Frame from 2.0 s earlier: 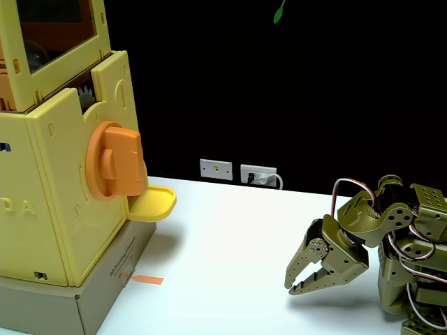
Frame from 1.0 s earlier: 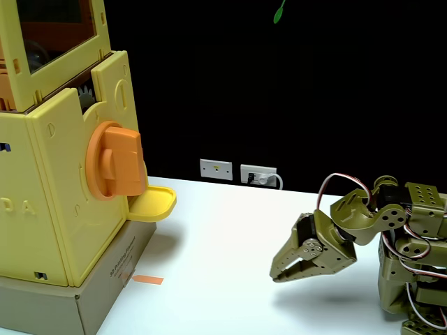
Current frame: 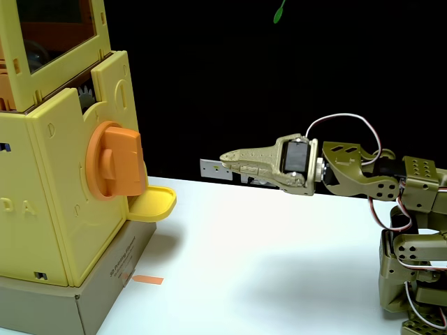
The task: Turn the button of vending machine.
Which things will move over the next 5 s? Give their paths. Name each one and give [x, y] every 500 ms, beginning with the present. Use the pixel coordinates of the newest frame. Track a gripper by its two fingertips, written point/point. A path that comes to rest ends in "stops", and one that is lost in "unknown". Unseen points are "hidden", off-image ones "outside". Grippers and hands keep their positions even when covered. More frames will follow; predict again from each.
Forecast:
gripper: [220, 165]/[219, 161] [213, 166]/[211, 169] [211, 168]/[209, 175] [170, 173]/[159, 186] [145, 169]/[127, 177] [133, 152]/[117, 158] [132, 155]/[122, 159] [131, 158]/[127, 160] [132, 165]/[129, 163] [130, 161]/[131, 153] [132, 163]/[135, 159]

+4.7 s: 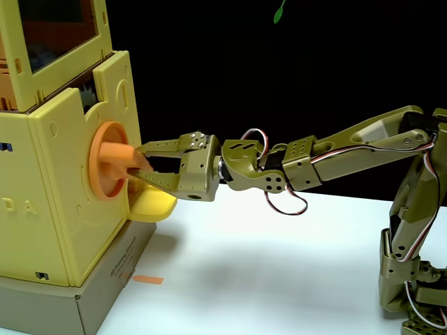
gripper: [131, 163]/[133, 155] [132, 163]/[135, 159] [131, 162]/[136, 157] [146, 167]/[156, 149] [195, 184]/[182, 144] [169, 170]/[154, 178] [142, 153]/[125, 161] [134, 152]/[120, 159] [125, 154]/[115, 160] [124, 157]/[121, 159] [125, 162]/[122, 161]

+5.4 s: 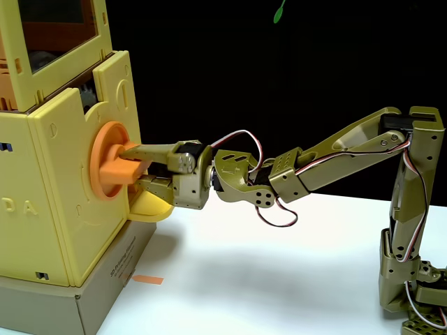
gripper: [125, 168]/[125, 159] [123, 162]/[127, 159] [123, 160]/[127, 158] [124, 164]/[136, 153] [140, 164]/[152, 150] [190, 163]/[197, 138] [225, 180]/[226, 154] [235, 194]/[233, 174] [280, 265]/[279, 264] [289, 276]/[289, 275] [288, 277]/[288, 277]

